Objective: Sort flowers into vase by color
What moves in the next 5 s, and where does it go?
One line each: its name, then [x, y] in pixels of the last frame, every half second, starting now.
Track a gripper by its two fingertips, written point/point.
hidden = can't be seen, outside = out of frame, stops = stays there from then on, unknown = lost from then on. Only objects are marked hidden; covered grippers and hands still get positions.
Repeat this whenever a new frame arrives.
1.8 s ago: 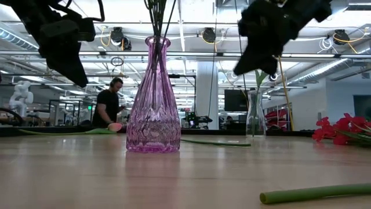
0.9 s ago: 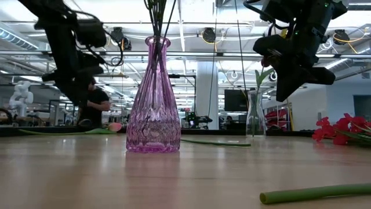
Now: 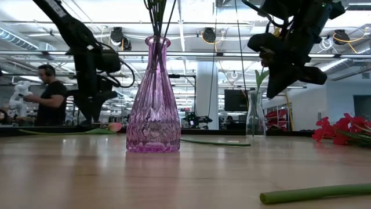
pink tulip: [78, 131] [81, 130] [87, 122] [94, 71] [107, 24] [108, 12] hidden hidden hidden hidden hidden
red multi-blossom flower sprig: [345, 131] [345, 131] [345, 131] [345, 131] [345, 131] [345, 131] [350, 132] stops
robot's left gripper: [90, 119]/[97, 120] [95, 133]/[98, 134] [105, 121]/[106, 121] [117, 70]/[117, 70] [112, 18]/[112, 18] outside outside outside outside outside outside
robot's right gripper: [268, 98]/[268, 98] [266, 97]/[266, 97] [265, 97]/[265, 97] [265, 97]/[265, 97] [282, 105]/[282, 105] [284, 123]/[284, 123] [312, 133]/[312, 133] [312, 134]/[312, 134] [301, 133]/[301, 133] stops

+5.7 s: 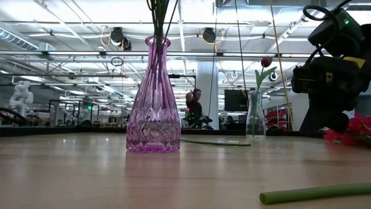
pink tulip: [157, 17] [155, 37] [149, 46] [144, 56] [142, 59] stops
purple glass vase: [154, 101] [150, 101] [143, 101] [139, 100] stops
bunch of green flower stems: [157, 52] [155, 52] [148, 52] [144, 52] stops
robot's left gripper: outside outside outside outside outside outside [87, 15]/[80, 5] [78, 22]/[73, 14] [76, 22]/[71, 14] [75, 25]/[70, 18] [70, 24]/[64, 16]
robot's right gripper: [301, 133]/[301, 133] [301, 133]/[301, 133] [298, 133]/[298, 133] [298, 133]/[298, 133] [298, 133]/[298, 133] [296, 132]/[296, 132] [245, 72]/[245, 72] [203, 100]/[203, 100] [170, 109]/[173, 110] [161, 128]/[171, 131] [174, 146]/[179, 146]

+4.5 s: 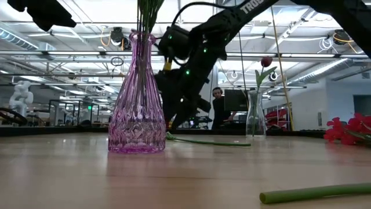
dark red tulip: [196, 141] [198, 140] [213, 120] [229, 64] [254, 41] [260, 38] [260, 40] [259, 42] [254, 50] [254, 66] [252, 77]
robot's left gripper: [75, 25]/[70, 17] [71, 25]/[64, 17] [67, 13]/[57, 3] [90, 31]/[82, 21] [113, 51]/[109, 43] [117, 57]/[115, 50] [118, 61]/[117, 55] stops
robot's right gripper: [161, 126]/[171, 129] [173, 145]/[178, 146] [193, 119]/[193, 119] [201, 67]/[201, 67] [233, 32]/[233, 32] [249, 35]/[249, 35] [262, 20]/[262, 20] [257, 31]/[257, 31] [251, 33]/[251, 33] [249, 58]/[249, 58] [248, 74]/[248, 74]

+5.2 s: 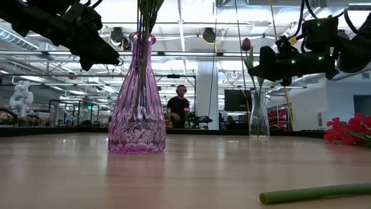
dark red tulip: [251, 81] [245, 86] stops
red multi-blossom flower sprig: [351, 131] [351, 131] [351, 131] [351, 131] [351, 131] [351, 131] [350, 133] [326, 125] [297, 77] [268, 21] [253, 36]
robot's left gripper: [119, 61]/[118, 55] [119, 61]/[118, 55] [118, 61]/[118, 55] [117, 64]/[116, 58] [108, 63]/[104, 56] [101, 55]/[96, 46] [98, 56]/[93, 47] [99, 58]/[93, 49] [105, 64]/[104, 58] [107, 63]/[106, 57] [110, 58]/[109, 52]
robot's right gripper: [248, 73]/[249, 74] [247, 68]/[251, 71] [244, 44]/[246, 46] [257, 59]/[257, 59] [331, 75]/[333, 75] outside outside [350, 148]/[353, 149] [274, 50]/[274, 50] [264, 20]/[264, 20] [248, 33]/[248, 33]

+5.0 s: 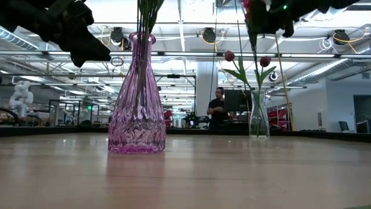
red multi-blossom flower sprig: [253, 36] [256, 65] [259, 68] [262, 72] [264, 73] stops
robot's left gripper: [110, 58]/[109, 52] [110, 58]/[109, 52] [110, 58]/[109, 53] [111, 58]/[110, 52] [109, 56]/[107, 49] [105, 60]/[102, 53] [105, 61]/[102, 54] [105, 61]/[102, 55] [102, 65]/[99, 59] stops
robot's right gripper: [248, 33]/[248, 33] [251, 63]/[251, 63] [256, 76]/[257, 77] [248, 67]/[254, 69] [265, 58]/[273, 63] [271, 47]/[276, 51] [324, 71]/[328, 72] outside outside outside [359, 109]/[360, 110]

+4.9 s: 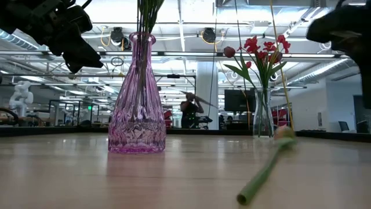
pink tulip: [143, 60] [143, 60] [143, 60] [143, 60] [143, 60] [143, 60] [143, 60] [143, 60] [142, 60] [97, 60] [86, 60]
purple glass vase: [138, 100] [138, 100] [138, 100] [138, 100] [138, 100] [138, 100] [138, 100] [138, 100] [137, 100] [93, 100] [83, 100]
bunch of green flower stems: [143, 52] [143, 52] [143, 52] [143, 52] [143, 52] [143, 52] [143, 52] [143, 52] [142, 52] [100, 52] [89, 52]
pink tulip with thick stem: [271, 162] [265, 161] [275, 161] [282, 149] [289, 131] [297, 112] [264, 31] hidden [154, 15] [126, 12] [154, 25]
robot's left gripper: [101, 65]/[98, 58] [102, 65]/[99, 59] [102, 65]/[99, 59] [102, 65]/[99, 59] [102, 65]/[99, 58] [104, 65]/[102, 59] [108, 62]/[108, 56] stops
robot's right gripper: outside [280, 111]/[293, 116] [271, 138]/[300, 145] [287, 155]/[296, 156] [273, 133]/[273, 133] [267, 111]/[267, 111] outside outside outside outside outside

